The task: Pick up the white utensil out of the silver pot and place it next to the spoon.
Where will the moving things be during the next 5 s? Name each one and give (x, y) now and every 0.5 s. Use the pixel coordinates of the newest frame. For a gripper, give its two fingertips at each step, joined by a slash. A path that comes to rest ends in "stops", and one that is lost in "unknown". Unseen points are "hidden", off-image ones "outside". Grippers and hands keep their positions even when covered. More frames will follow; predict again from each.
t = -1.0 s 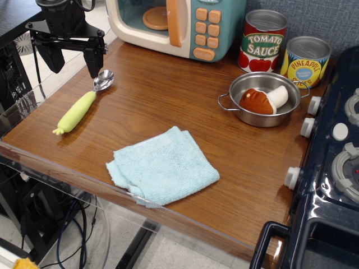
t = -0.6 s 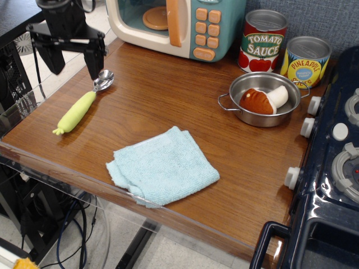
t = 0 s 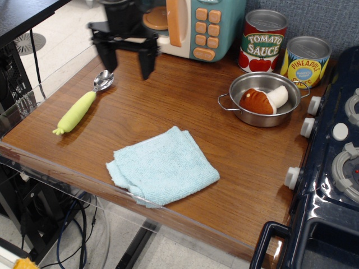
plush mushroom toy: (264, 101) (264, 101) (264, 101) (264, 101) (268, 100) (266, 96) (257, 79) (192, 61) (107, 62) (94, 89) (82, 115)
black robot gripper: (111, 72)/(146, 78) (176, 67)/(210, 75) (222, 71)/(255, 81) (239, 87)/(270, 98) (250, 101)/(272, 109) (250, 96)/(269, 103) (241, 72)/(260, 81) (178, 55)/(194, 63) (90, 56)/(107, 64) (78, 83)/(95, 91) (66, 111)/(83, 119)

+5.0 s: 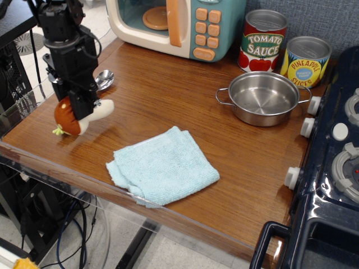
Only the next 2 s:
plush mushroom toy: (82, 115) (76, 121) (73, 123) stops
green-handled spoon: (84, 104) (87, 103) (91, 102) stops
black robot gripper: (66, 111)/(83, 119) (57, 116)/(79, 127) (49, 117)/(81, 132) (57, 93)/(89, 107) (55, 71)/(87, 85)

